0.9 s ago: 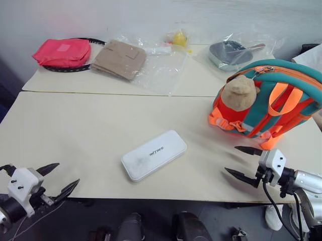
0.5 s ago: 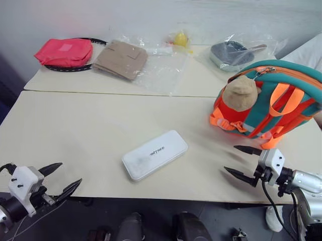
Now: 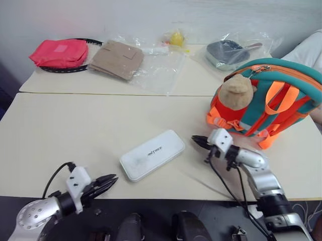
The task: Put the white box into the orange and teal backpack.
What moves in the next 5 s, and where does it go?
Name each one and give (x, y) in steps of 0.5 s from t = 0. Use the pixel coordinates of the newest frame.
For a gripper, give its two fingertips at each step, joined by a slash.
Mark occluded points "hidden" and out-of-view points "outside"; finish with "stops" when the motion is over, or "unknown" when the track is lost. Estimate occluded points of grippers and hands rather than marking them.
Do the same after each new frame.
white box: (154, 155) (155, 154) (154, 154) (153, 155) (155, 155) (160, 154) (160, 154) (156, 152) (157, 152) (157, 145) (142, 135)
beige plush zipper charm: (239, 93) (239, 93) (239, 93) (239, 93) (239, 93) (239, 93) (239, 93) (246, 95) (245, 94) (243, 93) (235, 92)
left gripper: (116, 175)/(118, 177) (125, 165)/(127, 167) (124, 159)/(125, 161) (113, 163)/(114, 165) (122, 155)/(122, 157) (124, 151)/(127, 156) (127, 147)/(123, 152) (139, 146)/(133, 152) (147, 154)/(141, 157) (148, 152)/(142, 154) (136, 149)/(131, 146)
right gripper: (192, 136)/(191, 138) (184, 140)/(183, 142) (192, 152)/(191, 154) (192, 150)/(192, 152) (187, 148)/(187, 150) (200, 147)/(200, 149) (202, 153)/(201, 155) (191, 154)/(191, 157) (190, 155)/(190, 158) (222, 154)/(217, 159) (281, 137)/(260, 148)

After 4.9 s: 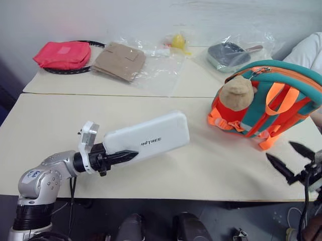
white box: (146, 139) (127, 120) (108, 105) (110, 101) (132, 107) (150, 109) hidden hidden hidden hidden hidden
orange and teal backpack: (268, 99) (263, 99) (240, 105) (214, 114) (214, 116) (216, 115) (215, 114) (215, 113) (214, 112) (211, 110) (210, 110)
beige plush zipper charm: (237, 93) (226, 88) (193, 93) (175, 114) (182, 125) (180, 123) (175, 120) (173, 116) (173, 114) (161, 96) (148, 97)
left gripper: (139, 153)/(134, 149) (123, 136)/(119, 134) (108, 120)/(105, 120) (110, 120)/(106, 118) (127, 127)/(122, 119) (149, 119)/(145, 107) (169, 104)/(169, 92) (172, 108)/(174, 88) (166, 125)/(165, 98) (164, 101)/(159, 85) (150, 100)/(147, 89)
right gripper: (289, 142)/(266, 153) (251, 120)/(236, 129) (201, 119)/(191, 126) (191, 140)/(184, 147) (202, 145)/(197, 152) (200, 144)/(195, 151) (196, 144)/(191, 151) (193, 143)/(187, 150) (191, 140)/(186, 146) (191, 137)/(185, 143) (192, 136)/(187, 142)

